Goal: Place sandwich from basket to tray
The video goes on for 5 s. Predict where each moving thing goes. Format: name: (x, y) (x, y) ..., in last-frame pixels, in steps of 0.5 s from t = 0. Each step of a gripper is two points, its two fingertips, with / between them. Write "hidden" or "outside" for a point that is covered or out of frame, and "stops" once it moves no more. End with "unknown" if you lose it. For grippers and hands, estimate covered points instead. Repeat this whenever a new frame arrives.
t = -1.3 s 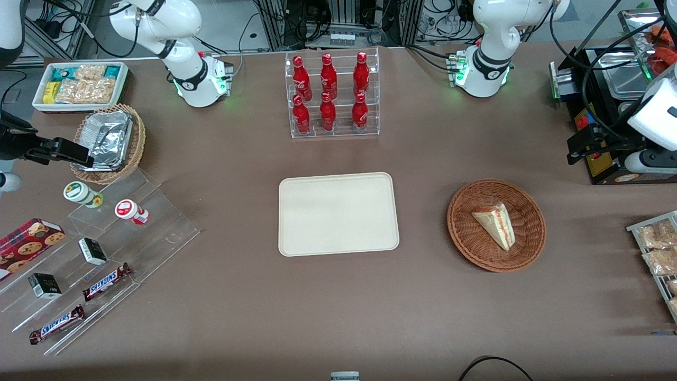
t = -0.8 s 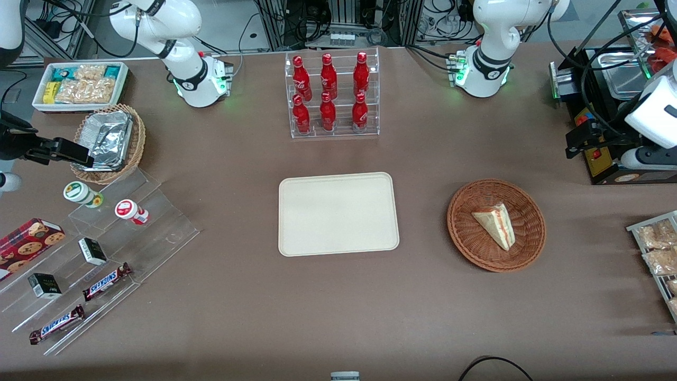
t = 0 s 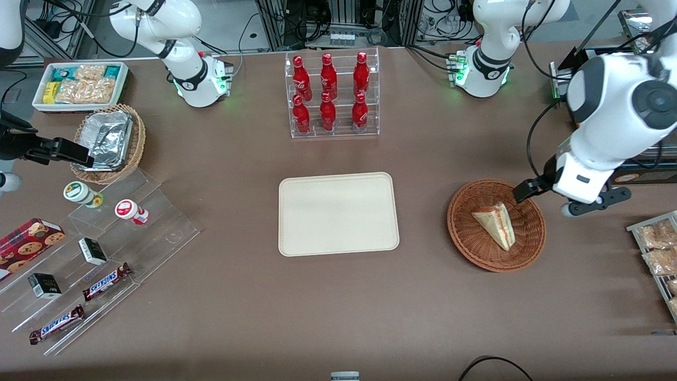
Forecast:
triangular sandwich: (496, 225) (496, 225) (496, 225) (496, 225) (498, 226) (496, 227) (444, 225) (392, 222) (351, 219) (337, 214) (335, 211)
gripper: (519, 199)/(552, 189) (501, 207)/(528, 194) (493, 216)/(517, 202) (488, 219)/(511, 205) (490, 217)/(500, 211) (503, 213)/(508, 211) (463, 206)/(469, 204) (385, 203)/(390, 202) (346, 201)/(351, 201) (335, 198)/(340, 198) (331, 197)/(341, 197)

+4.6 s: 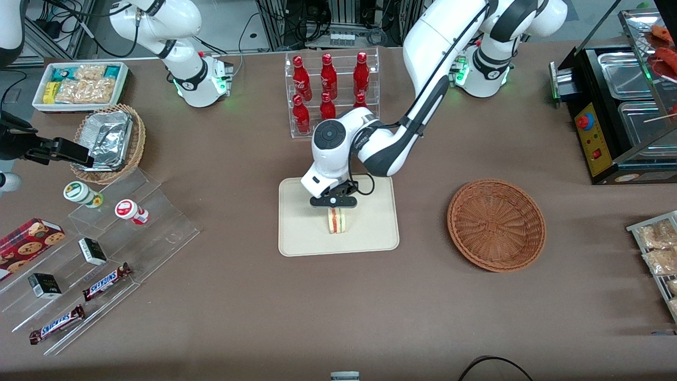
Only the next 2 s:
gripper: (335, 198)/(339, 198) (329, 198)/(343, 197) (337, 197)/(369, 191) (412, 199)/(446, 187) (483, 178)/(522, 170)

